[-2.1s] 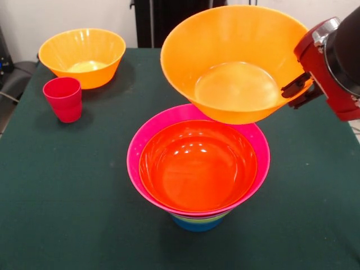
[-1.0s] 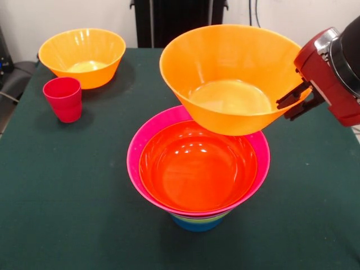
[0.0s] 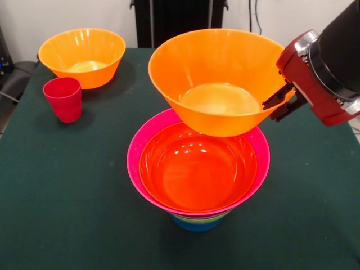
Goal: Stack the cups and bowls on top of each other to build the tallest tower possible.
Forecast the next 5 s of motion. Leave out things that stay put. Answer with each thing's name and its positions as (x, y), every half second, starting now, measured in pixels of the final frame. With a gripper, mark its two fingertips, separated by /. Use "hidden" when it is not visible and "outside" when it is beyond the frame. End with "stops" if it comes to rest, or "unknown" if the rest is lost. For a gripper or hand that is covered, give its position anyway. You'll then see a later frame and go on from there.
orange plastic bowl: (222, 83) (217, 91) (199, 95) (183, 100) (181, 112) (188, 122) (193, 124) (193, 125) (193, 134) (193, 144) (191, 147)
gripper: (271, 115)/(271, 115) (267, 122)/(267, 122) (252, 125)/(252, 125) (228, 129)/(228, 129) (234, 140)/(234, 140) (241, 150)/(241, 150) (247, 151)/(247, 151) (245, 152)/(245, 152) (243, 166)/(243, 166) (244, 174)/(244, 174) (243, 176)/(243, 176)

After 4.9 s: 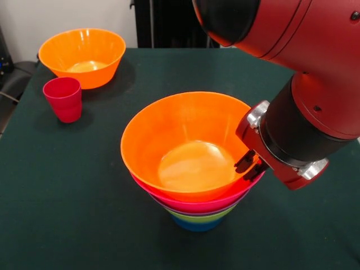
orange plastic bowl: (191, 147) (191, 147) (196, 150) (201, 153) (203, 153) (204, 154) stops
gripper: (243, 176)/(243, 176) (243, 176)/(243, 176) (243, 176)/(243, 176) (254, 187)/(233, 165) (254, 187)/(233, 165) (260, 187)/(239, 165) (281, 184)/(257, 163) (302, 174)/(276, 153) (300, 163)/(272, 140) (293, 96)/(266, 72) (272, 4)/outside

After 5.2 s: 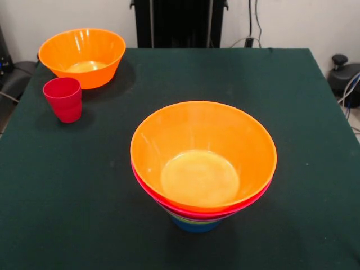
gripper: outside outside outside outside (91, 16)/(77, 5) (93, 37)/(79, 28) (95, 51)/(80, 43) (99, 67)/(84, 61) (109, 79)/(93, 74) (115, 86)/(99, 82) (98, 80)/(81, 76)

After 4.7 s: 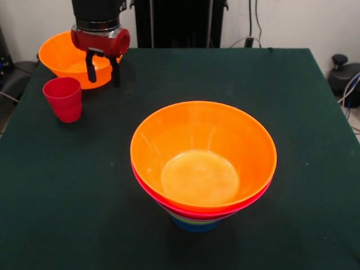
red plastic cup: (64, 100) (64, 100) (64, 100) (67, 92) (75, 97) (71, 96) (70, 100) (69, 110) (67, 119) (64, 119) (62, 117)
gripper: (113, 85)/(96, 81) (89, 75)/(71, 71) (92, 78)/(75, 74) (110, 93)/(93, 90) (109, 97)/(93, 95) (101, 97)/(85, 94) (95, 100)/(78, 98) (85, 99)/(67, 96) (67, 107)/(49, 104) (70, 122)/(52, 119) (84, 129)/(66, 126)

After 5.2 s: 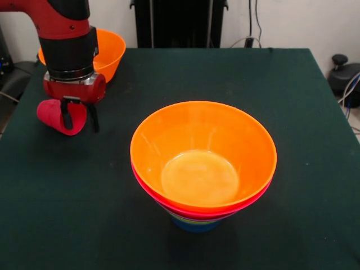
red plastic cup: (62, 117) (62, 117) (62, 117) (62, 117) (62, 117) (62, 117) (62, 114) (61, 107) (62, 98) (63, 94) (63, 94)
gripper: (91, 131)/(73, 128) (88, 140)/(69, 136) (72, 139)/(53, 135) (53, 122)/(34, 116) (40, 105)/(20, 99) (53, 112)/(34, 106) (72, 120)/(54, 115) (77, 122)/(59, 118) (73, 119)/(56, 115) (72, 115)/(55, 111) (72, 102)/(54, 97)

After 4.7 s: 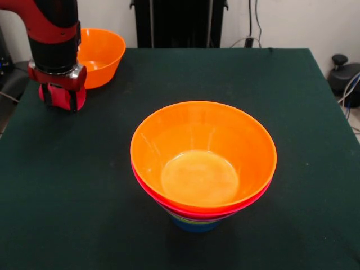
orange plastic bowl: (82, 59) (82, 59) (82, 59) (82, 59) (81, 57) (87, 40) (92, 33) (98, 34) hidden hidden hidden
gripper: (72, 110)/(54, 105) (80, 96)/(61, 91) (111, 84)/(91, 80) (129, 72)/(110, 69) (114, 75)/(97, 71) (103, 80)/(87, 75) (102, 75)/(87, 71) (111, 64)/(96, 59) (128, 57)/(112, 52) (138, 59)/(122, 54) (135, 57)/(119, 51)

